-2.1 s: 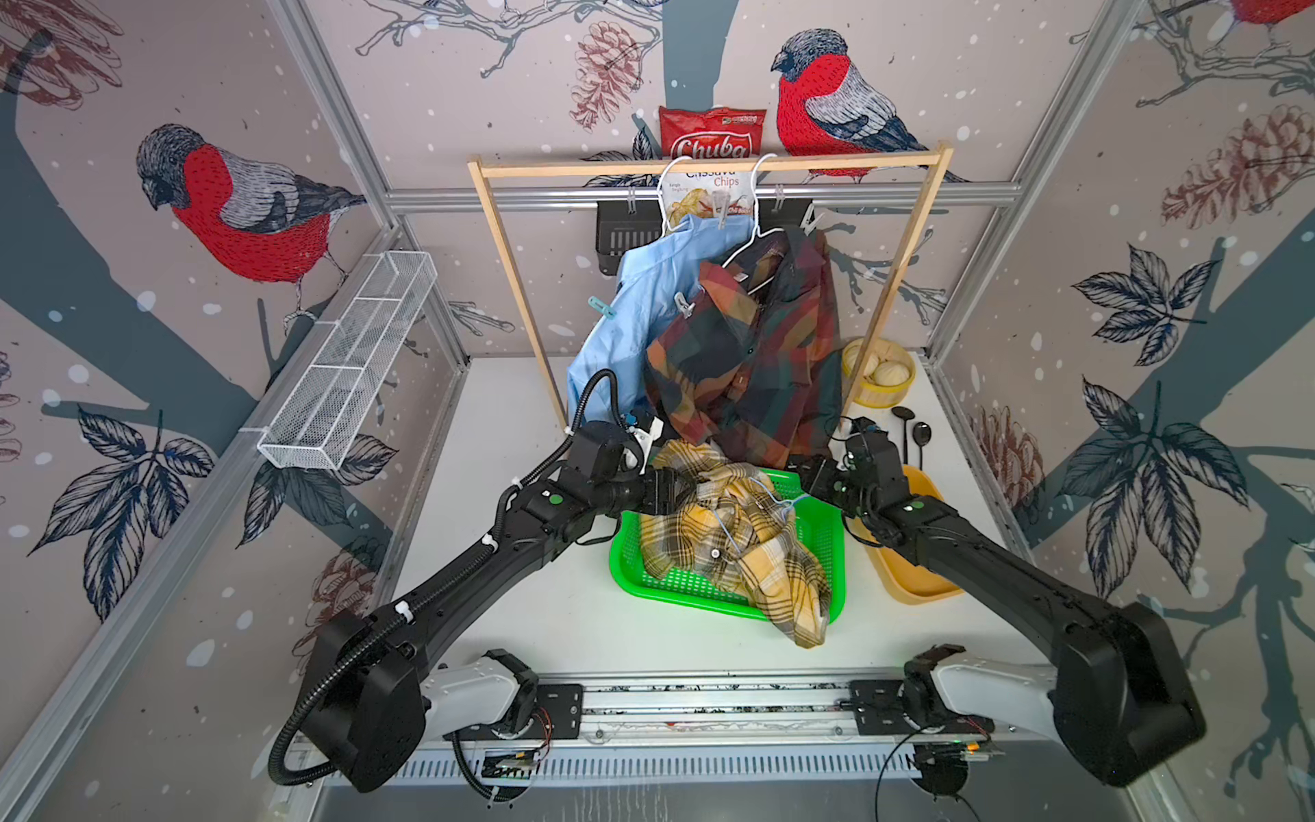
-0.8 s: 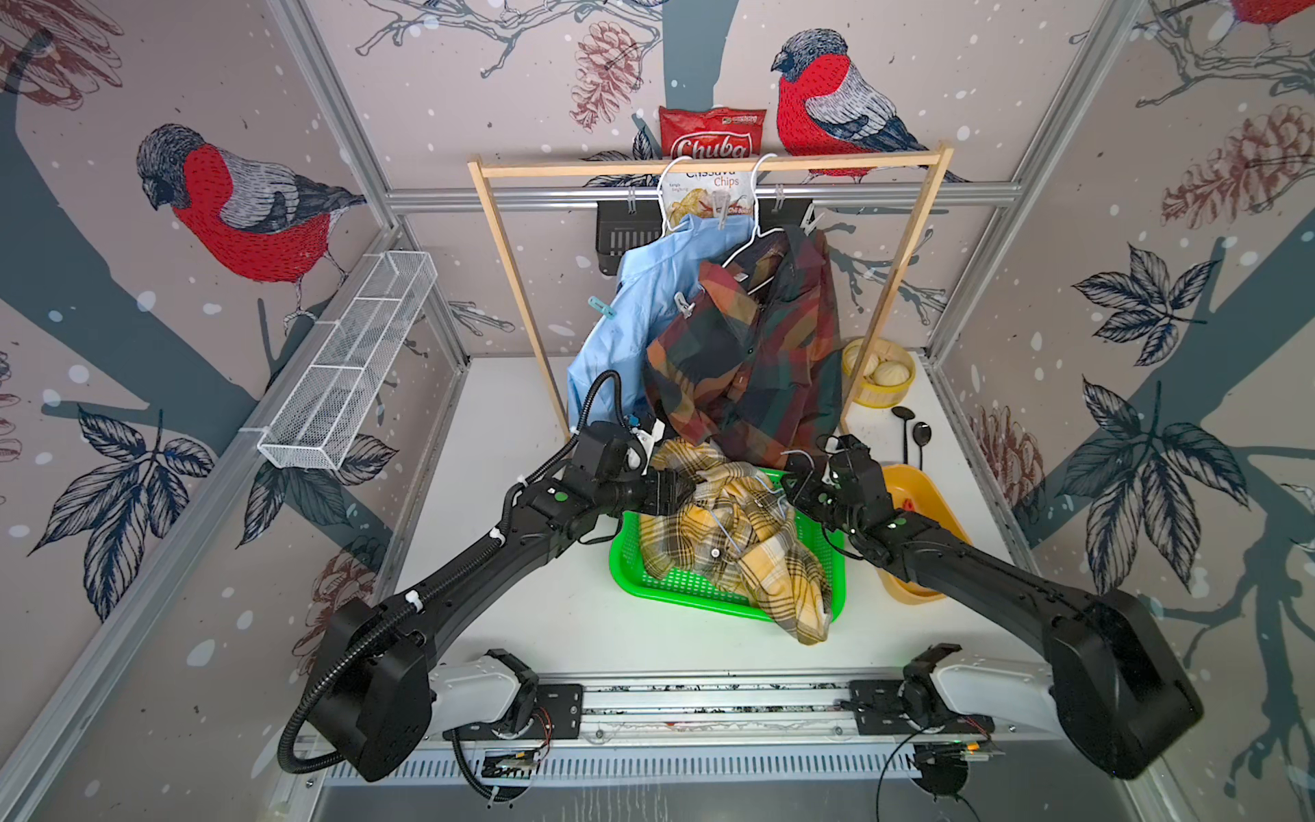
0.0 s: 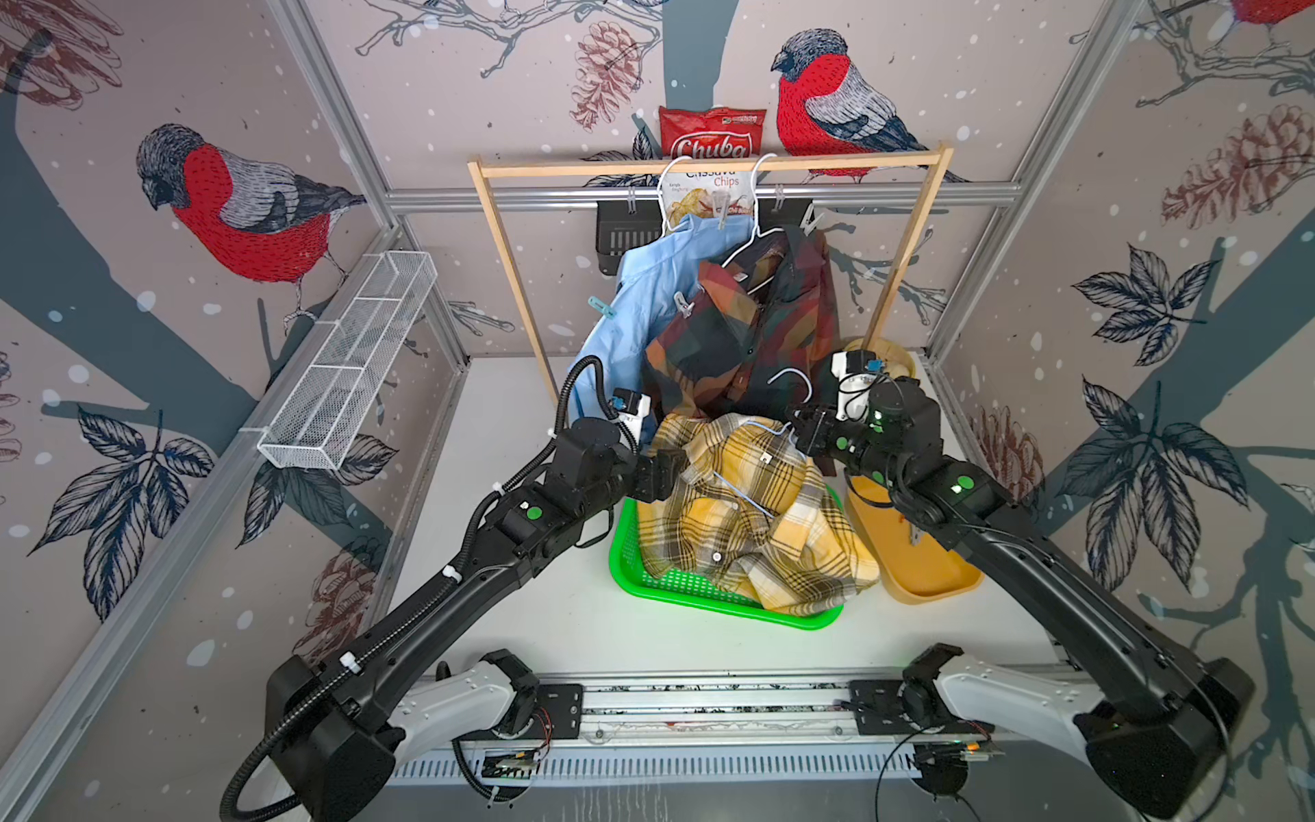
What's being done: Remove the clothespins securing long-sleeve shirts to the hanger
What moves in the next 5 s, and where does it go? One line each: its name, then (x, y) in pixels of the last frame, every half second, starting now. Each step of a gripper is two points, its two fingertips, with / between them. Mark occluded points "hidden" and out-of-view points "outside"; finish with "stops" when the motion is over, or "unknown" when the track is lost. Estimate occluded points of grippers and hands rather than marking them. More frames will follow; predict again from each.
yellow plaid shirt: (752, 514) (760, 514) (766, 518) (760, 525) (753, 533) (748, 538) (749, 540) (750, 544) (752, 545) (759, 548) (762, 537)
light blue wire hanger: (750, 452) (754, 448) (756, 460) (749, 454) (741, 447) (734, 437) (728, 435) (727, 450) (727, 457) (727, 462) (722, 444)
robot's left gripper: (646, 444)/(686, 456) (676, 435)/(721, 458) (671, 421)/(672, 421) (645, 408)/(647, 409) (647, 434)/(649, 435) (632, 452)/(671, 458) (632, 419)/(673, 436) (664, 400)/(690, 424) (679, 401)/(700, 427) (692, 423)/(693, 425) (677, 409)/(679, 411)
robot's right gripper: (786, 407)/(789, 408) (781, 402)/(784, 402) (791, 421)/(794, 421) (813, 446)/(815, 445) (810, 443)/(813, 442) (781, 412)/(784, 411) (757, 391)/(759, 389) (740, 406)/(742, 404) (740, 413)/(742, 412) (737, 417)/(739, 416) (718, 415)/(747, 397)

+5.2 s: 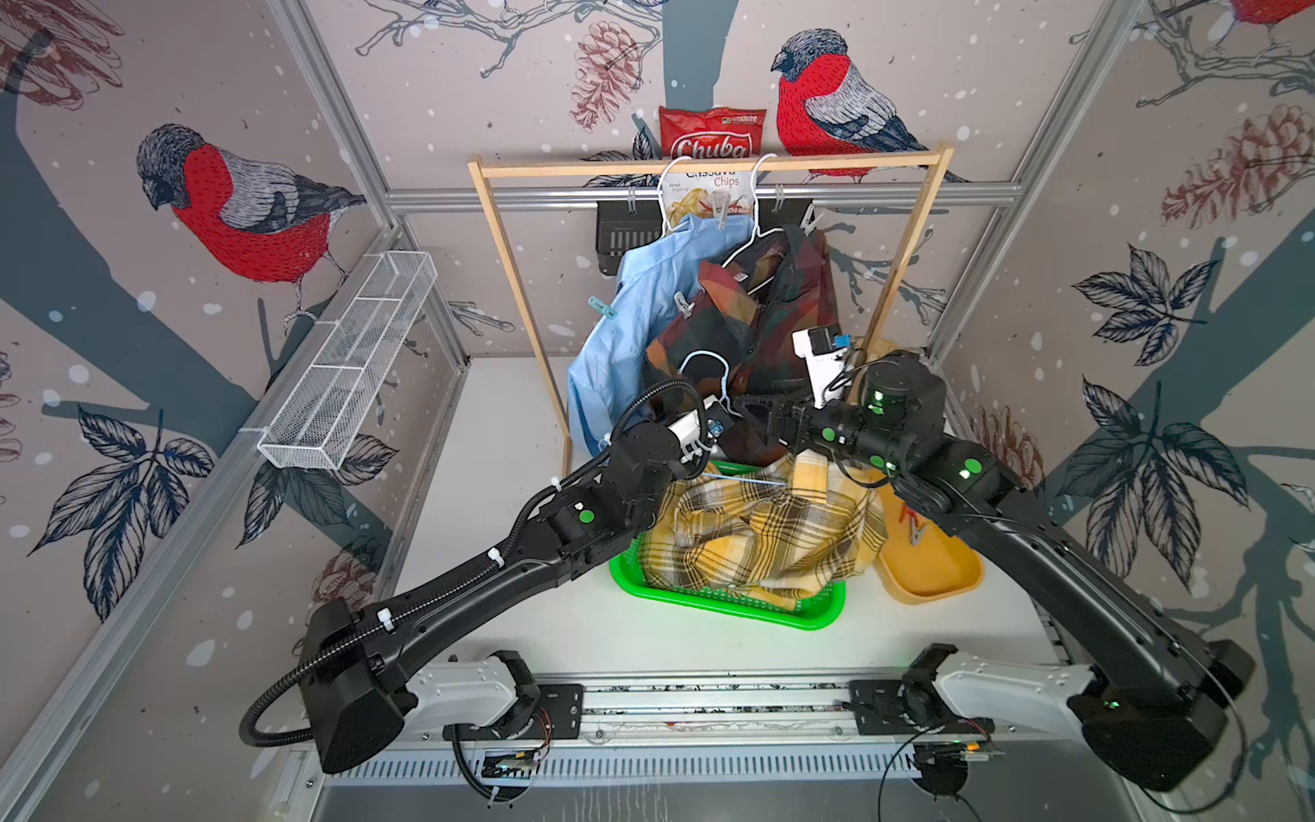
light blue wire hanger: (719, 436) (694, 450) (688, 460) (688, 460) (676, 448) (659, 416) (672, 402) (694, 416) (706, 432) (711, 434) (731, 428)
robot's left gripper: (670, 409)/(671, 410) (626, 438)/(627, 439) (602, 455)/(603, 456) (603, 454)/(604, 456) (599, 452)/(601, 454) (577, 416)/(579, 417) (587, 405)/(589, 406) (622, 411)/(624, 413) (633, 418)/(634, 419) (634, 419)/(636, 420) (610, 404)/(645, 425)
robot's right gripper: (737, 400)/(772, 385) (800, 430)/(841, 435) (796, 466)/(834, 470) (779, 510)/(813, 509) (848, 472)/(849, 473) (762, 474)/(763, 474) (749, 448)/(784, 447) (812, 425)/(844, 422) (798, 419)/(808, 416) (793, 423)/(796, 422) (816, 417)/(817, 417)

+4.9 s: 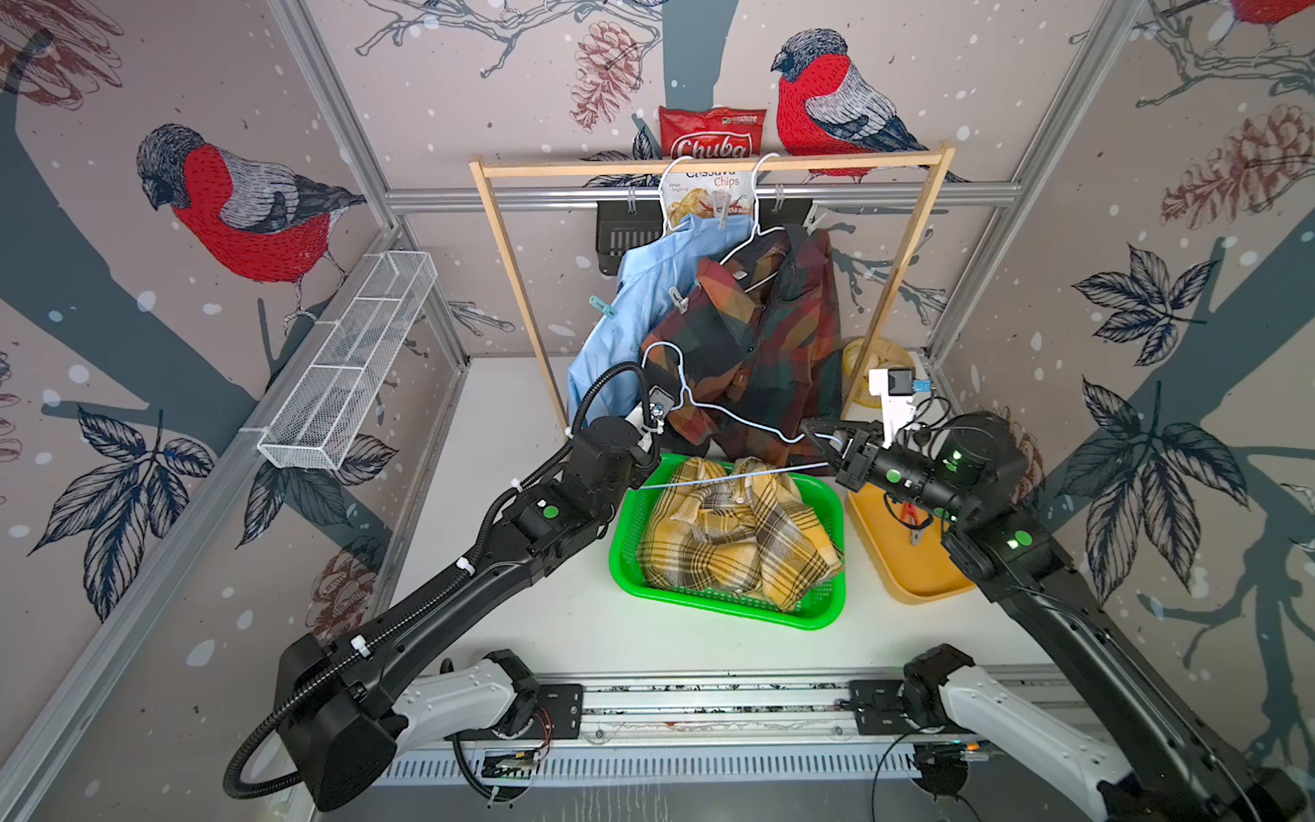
light blue wire hanger: (717, 434) (785, 407) (847, 342) (910, 277) (937, 242) (912, 250) (889, 256) (905, 261) (886, 254) (903, 263) (887, 265)
dark multicolour plaid shirt: (752, 353) (752, 353) (752, 353) (752, 353) (752, 353) (752, 353) (752, 353) (752, 353) (752, 353) (752, 352) (752, 323)
white wire hanger: (752, 247) (752, 247) (752, 247) (752, 247) (752, 247) (752, 247) (752, 247) (752, 247) (752, 247) (754, 242) (756, 199)
white clothespin: (680, 300) (684, 304) (684, 304) (684, 304) (684, 304) (684, 304) (684, 304) (684, 304) (684, 304) (683, 298) (681, 258)
robot's left gripper: (629, 414)/(643, 424) (567, 400)/(620, 417) (573, 404)/(625, 419) (582, 407)/(632, 423) (588, 408)/(637, 425) (590, 409)/(639, 426) (605, 396)/(654, 415) (637, 324)/(669, 341) (670, 313)/(686, 326) (682, 319)/(684, 321) (684, 272)/(686, 273)
robot's right gripper: (803, 422)/(804, 422) (890, 401)/(891, 401) (1025, 385)/(1028, 386) (1093, 304)/(1097, 305) (1036, 251)/(1040, 251) (988, 260)/(991, 260) (890, 302)/(950, 306) (846, 362)/(907, 363) (849, 382)/(907, 382) (848, 393)/(904, 394) (779, 416)/(831, 404)

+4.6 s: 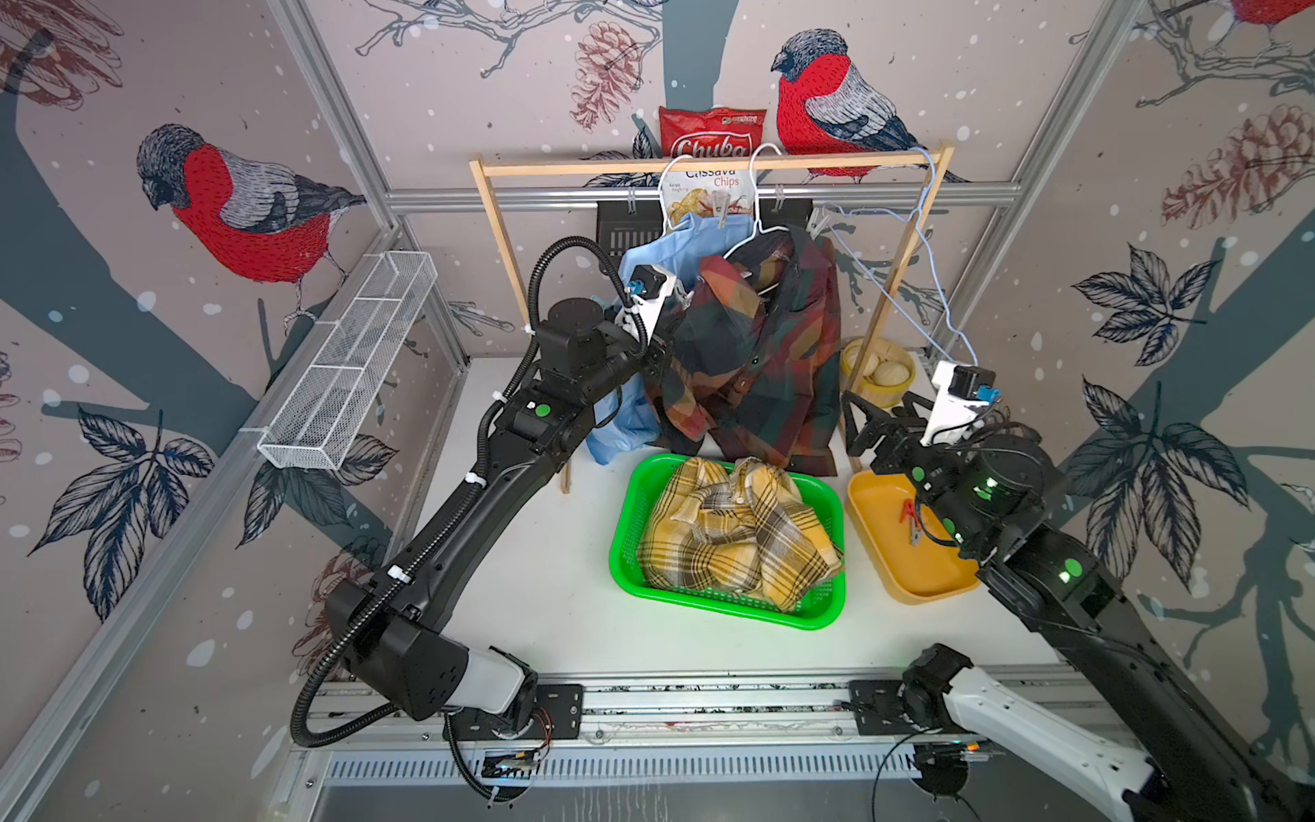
light blue wire hanger: (908, 265) (881, 265) (879, 269) (878, 264) (896, 255) (904, 253) (881, 255) (863, 257) (865, 258) (876, 261) (877, 261)
dark multicolour plaid shirt: (752, 351) (752, 316) (738, 327) (707, 310) (709, 330) (729, 397) (727, 437) (727, 470) (736, 478) (746, 492) (746, 495)
white wire hanger: (754, 240) (756, 189) (746, 193) (687, 183) (668, 206) (690, 277) (688, 329) (690, 372) (710, 390) (733, 432) (751, 456)
white clothespin: (682, 296) (680, 249) (666, 261) (547, 298) (512, 337) (563, 374) (594, 400) (622, 423) (640, 437) (664, 482) (688, 507)
white clothespin: (814, 222) hidden hidden (787, 97) (788, 142) (791, 228) (757, 292) (734, 345) (757, 363) (771, 412) (785, 427)
robot's left gripper: (680, 310)/(682, 312) (682, 270)/(684, 271) (669, 285)/(672, 286) (563, 320)/(566, 322) (527, 345)/(530, 347) (585, 390)/(587, 392) (614, 427)/(617, 428) (623, 439)/(625, 441) (644, 448)/(646, 449) (652, 497)/(654, 499) (682, 530)/(683, 532)
robot's right gripper: (843, 394)/(900, 394) (749, 430)/(800, 412) (633, 449)/(681, 421) (651, 364)/(710, 348) (691, 343)/(762, 329) (710, 412)/(776, 402) (710, 469)/(763, 465) (721, 509)/(763, 491) (805, 421)/(847, 433) (800, 409)/(836, 429) (787, 428)/(816, 448)

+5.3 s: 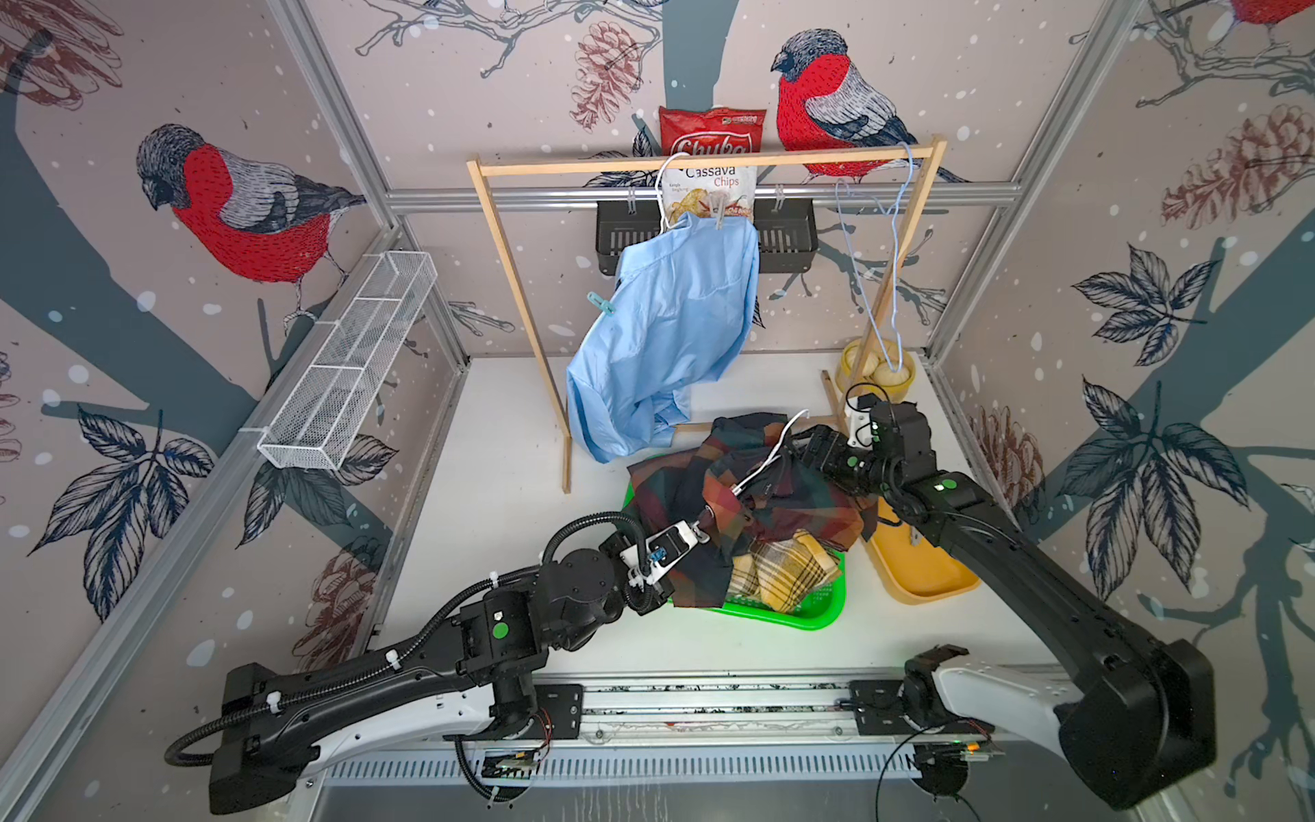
white wire hanger: (762, 471) (773, 483) (781, 494) (784, 500) (788, 505) (791, 508) (795, 511) (806, 517) (801, 516) (788, 506) (761, 469)
white clothespin: (703, 522) (712, 538) (720, 552) (724, 556) (727, 560) (727, 561) (729, 562) (735, 565) (736, 565) (724, 549) (685, 513)
white clothespin: (793, 436) (801, 439) (807, 444) (804, 456) (805, 462) (813, 462) (828, 465) (868, 481) (894, 473) (910, 498) (914, 526)
robot's left gripper: (685, 536)/(686, 538) (692, 556)/(694, 558) (701, 565)/(702, 567) (703, 568)/(704, 571) (706, 572)/(707, 575) (708, 576)/(709, 578) (707, 574)/(708, 577) (705, 567)/(707, 569) (705, 571)/(706, 573) (698, 558)/(699, 561) (675, 530)/(676, 532)
robot's right gripper: (788, 440)/(815, 460) (794, 440)/(816, 461) (797, 446)/(814, 463) (804, 451)/(818, 467) (803, 451)/(814, 463) (806, 453)/(811, 460) (839, 447)/(844, 454) (878, 469)/(882, 476) (902, 458)/(903, 460) (911, 488)/(919, 507) (852, 448)/(888, 479)

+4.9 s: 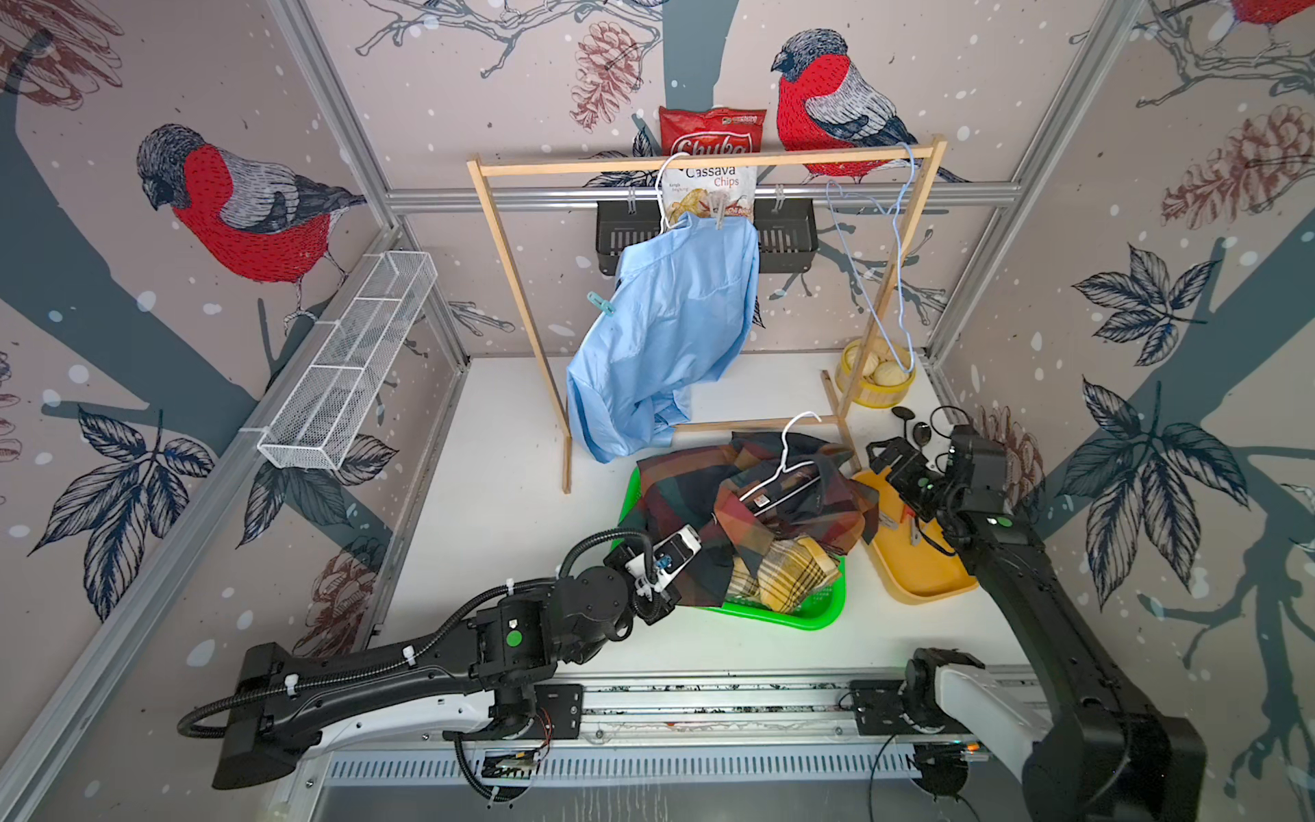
dark multicolour plaid shirt: (746, 506) (742, 485) (733, 487) (702, 472) (708, 478) (718, 490) (728, 502) stops
white wire hanger: (773, 481) (717, 421) (720, 423) (678, 392) (696, 394) (722, 419) (746, 446) (760, 463) stops
white clothespin: (694, 522) (649, 475) (651, 478) (610, 471) (618, 475) (644, 486) (672, 498) (688, 505) stops
robot's left gripper: (685, 541)/(686, 543) (643, 506)/(645, 508) (646, 508)/(648, 509) (619, 483)/(621, 484) (619, 483)/(621, 484) (675, 505)/(677, 507) (685, 517)/(687, 519) (689, 522)/(691, 524) (682, 511)/(701, 537) (655, 486)/(696, 537) (685, 475)/(713, 515)
robot's right gripper: (869, 446)/(902, 480) (809, 478)/(854, 500) (819, 474)/(829, 478) (736, 455)/(738, 455) (741, 499)/(743, 499) (775, 473)/(811, 490) (769, 434)/(814, 437) (759, 418)/(771, 417) (763, 421)/(766, 421) stops

